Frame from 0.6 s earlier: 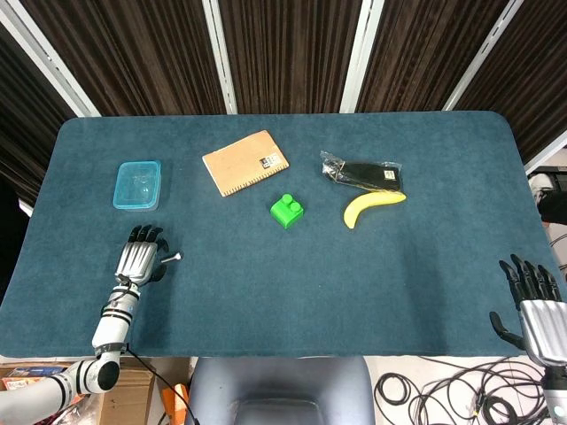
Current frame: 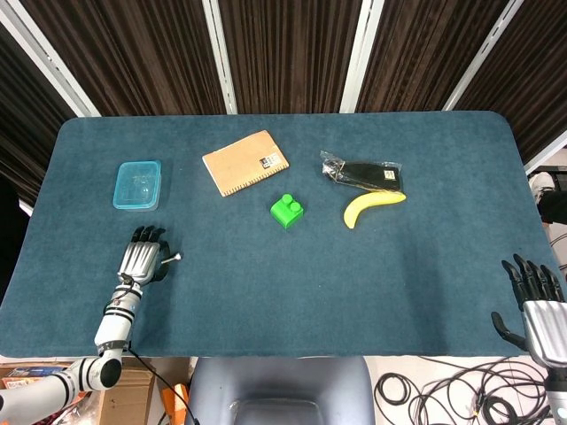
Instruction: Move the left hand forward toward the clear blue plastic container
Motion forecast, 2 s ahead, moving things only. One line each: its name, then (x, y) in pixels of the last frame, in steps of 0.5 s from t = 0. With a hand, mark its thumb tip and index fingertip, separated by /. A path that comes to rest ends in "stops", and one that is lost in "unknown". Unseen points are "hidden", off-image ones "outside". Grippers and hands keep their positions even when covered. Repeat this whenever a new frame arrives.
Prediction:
left robot hand: (166, 263)/(167, 256) (165, 263)/(166, 256) (169, 260)/(169, 253) (173, 256)/(174, 249) (175, 252)/(178, 239)

